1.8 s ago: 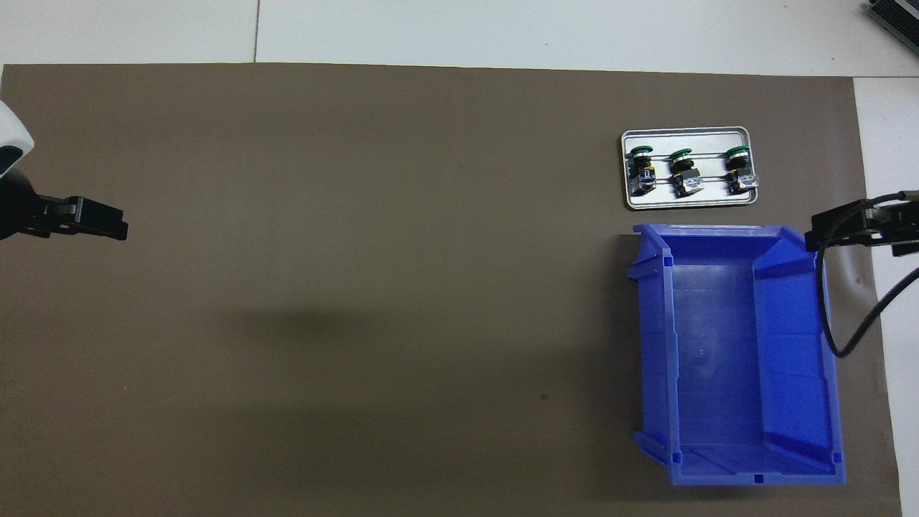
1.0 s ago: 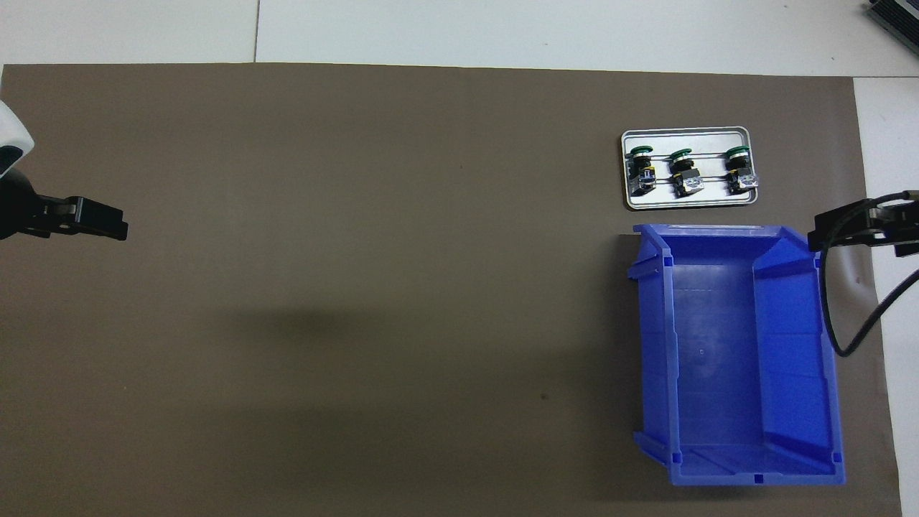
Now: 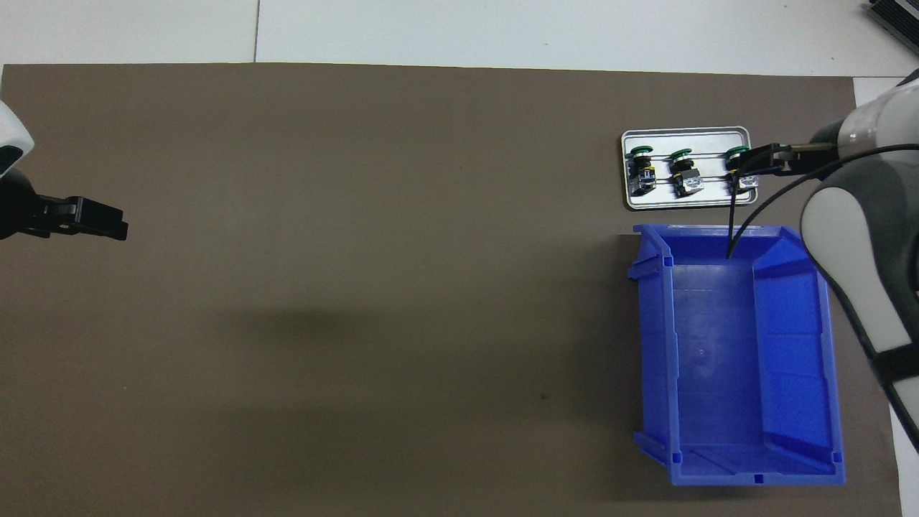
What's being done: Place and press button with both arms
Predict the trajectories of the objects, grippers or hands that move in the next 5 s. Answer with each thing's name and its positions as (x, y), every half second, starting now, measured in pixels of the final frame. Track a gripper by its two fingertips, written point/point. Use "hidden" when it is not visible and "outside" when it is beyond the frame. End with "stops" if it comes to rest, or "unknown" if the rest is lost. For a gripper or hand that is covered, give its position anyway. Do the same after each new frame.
green push button: (685, 172) (685, 172) (688, 168) (691, 164) (715, 142) (724, 123) (631, 145) (530, 172) hidden (337, 286) (337, 292)
robot's right gripper: (787, 164)/(727, 164) (735, 165)/(686, 170) (718, 169)/(677, 175) (702, 176)/(682, 179) (714, 150)/(693, 152) (741, 128)/(716, 122) (635, 149)/(617, 130) (489, 219)/(483, 194) (377, 261)/(373, 239) (331, 293)/(328, 271) (335, 310)/(331, 289)

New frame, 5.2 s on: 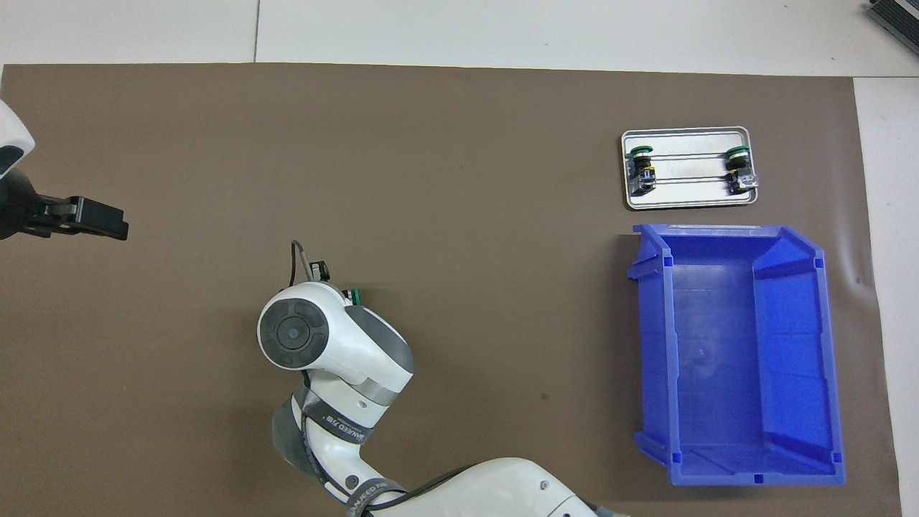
robot's left gripper: (119, 230)/(46, 229) (124, 229)/(50, 227) (173, 243)/(112, 216) (246, 267)/(203, 226) (315, 274)/(287, 225) (330, 285)/(314, 238) (350, 301)/(337, 255) (347, 316)/(338, 267) (344, 326)/(335, 277) (348, 329)/(339, 282) (356, 328)/(346, 281)
robot's right gripper: (335, 313)/(331, 287) (334, 319)/(318, 269) (414, 241)/(382, 193) (580, 181)/(529, 144) (748, 155)/(683, 130) (881, 184)/(798, 167) outside/(836, 217) (908, 236)/(822, 220) (888, 239)/(806, 223) stops

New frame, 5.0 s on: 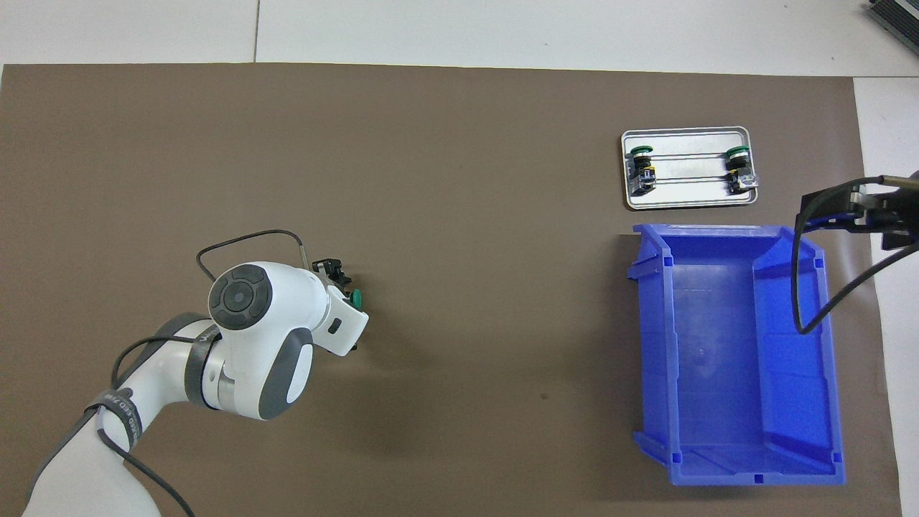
green push button: (337, 300) (337, 300) (337, 300) (337, 300) (337, 294) (336, 279) (325, 277) (293, 260) (295, 268) (316, 288) (328, 287)
robot's left gripper: (356, 328)/(346, 281) (361, 330)/(352, 285) (364, 319)/(358, 291) (363, 313)/(359, 294) (359, 299)/(354, 280) (355, 284)/(348, 265) (332, 269)/(324, 251) (309, 265)/(303, 248) (314, 267)/(308, 249) (339, 293)/(334, 274) (351, 292)/(345, 273)

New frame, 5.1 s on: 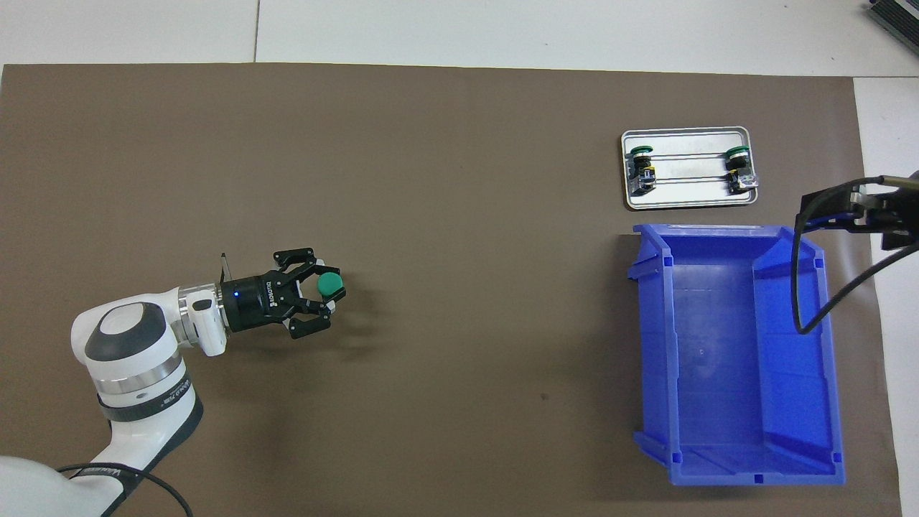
green push button: (330, 286) (340, 313) (330, 313) stops
robot's left gripper: (351, 295)/(346, 275) (358, 316)/(354, 296) (353, 314)/(350, 299) (350, 324)/(342, 284) (343, 312)/(335, 268) (296, 251)/(291, 212) (240, 207)/(235, 181) (307, 226)/(259, 214) (322, 283)/(313, 281) (329, 301)/(328, 301) (332, 310)/(332, 310)

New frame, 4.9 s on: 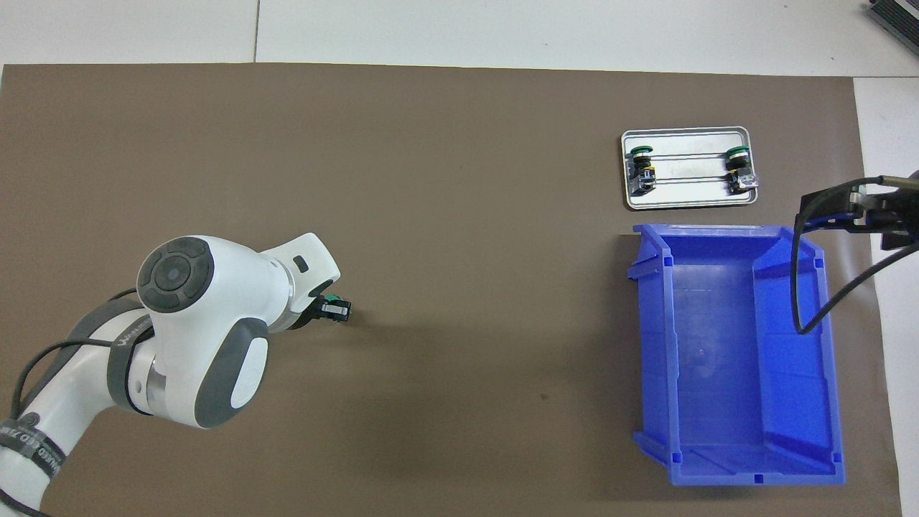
robot's left gripper: (330, 306)/(330, 306) (334, 312)/(334, 312) (334, 311)/(333, 311) (271, 272)/(271, 272) (152, 244)/(151, 244) (125, 235)/(117, 235) (139, 206)/(77, 200) (137, 204)/(66, 198) (126, 201)/(54, 195) stops
robot's right gripper: (884, 240)/(802, 224) (873, 238)/(791, 224) (864, 239)/(783, 225) (845, 237)/(767, 220) (702, 227)/(635, 195) (465, 255)/(415, 220) (381, 307)/(336, 279) (366, 319)/(319, 293) (360, 333)/(316, 311) (362, 327)/(323, 310) (354, 321)/(315, 303)

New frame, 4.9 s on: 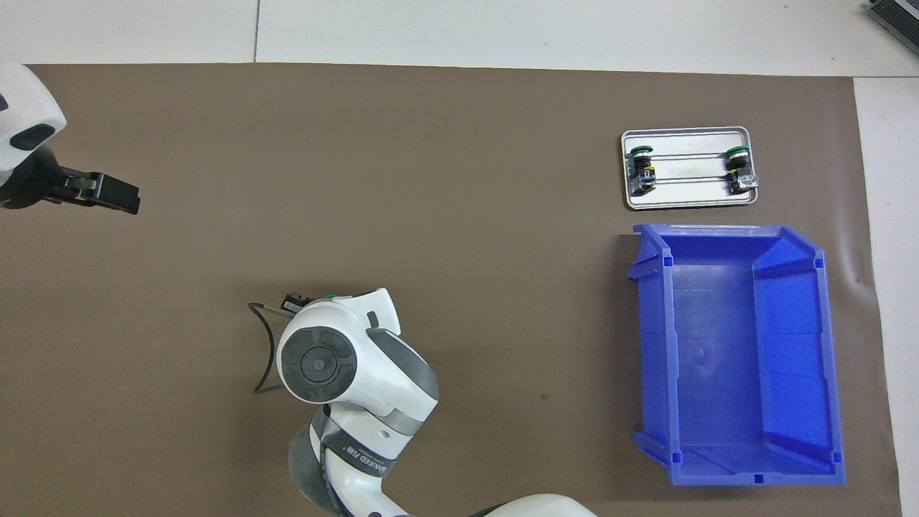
green push button: (336, 306) hidden hidden hidden hidden (719, 255) (713, 266) (706, 278) (705, 280) (702, 286) (704, 294)
robot's left gripper: (129, 206)/(56, 197) (130, 217)/(57, 209) (123, 217)/(50, 209) (136, 233)/(65, 225) (138, 246)/(68, 238) (121, 216)/(47, 217) (102, 192)/(25, 194) (109, 196)/(32, 198) (115, 201)/(40, 202) (118, 205)/(43, 207) (107, 206)/(32, 209)
robot's right gripper: (354, 321)/(315, 303) (346, 312)/(323, 302) (352, 306)/(330, 298) (442, 244)/(416, 234) (653, 240)/(622, 235) (762, 256)/(736, 258) (759, 279)/(737, 284) (723, 278)/(705, 285) (719, 280)/(701, 286) (718, 286)/(698, 293) (748, 267)/(699, 271)

